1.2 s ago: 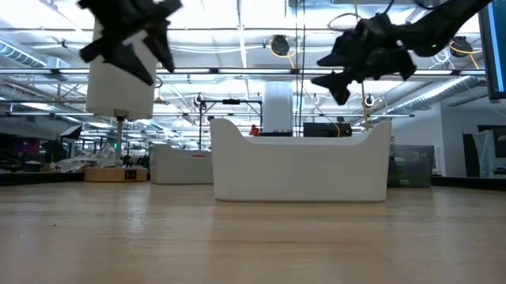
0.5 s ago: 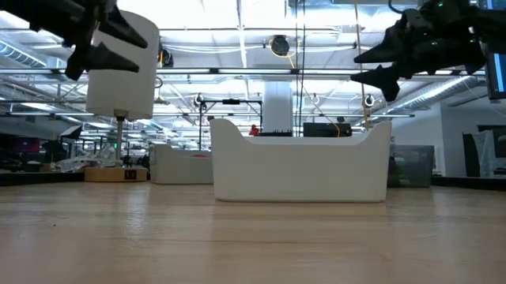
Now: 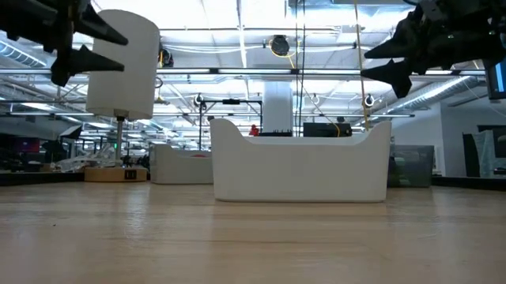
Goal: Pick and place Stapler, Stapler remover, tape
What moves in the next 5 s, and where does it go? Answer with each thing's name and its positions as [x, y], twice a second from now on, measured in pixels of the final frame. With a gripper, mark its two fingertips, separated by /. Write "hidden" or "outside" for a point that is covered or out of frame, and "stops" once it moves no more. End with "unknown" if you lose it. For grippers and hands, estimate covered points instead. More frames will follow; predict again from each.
robot's left gripper: [126, 66]/[131, 44] [153, 50]/[155, 25] [140, 53]/[140, 32] [129, 77]/[126, 55] [125, 87]/[122, 67] [125, 87]/[122, 67] [125, 85]/[120, 67] [121, 70]/[110, 52] [115, 66]/[101, 43] stops
robot's right gripper: [364, 56]/[361, 73] [363, 47]/[359, 64] [368, 44]/[363, 62] [374, 60]/[371, 76] [376, 90]/[379, 102] [380, 82]/[375, 97] [380, 87]/[377, 100] [391, 65]/[384, 82] [391, 73]/[384, 89] stops

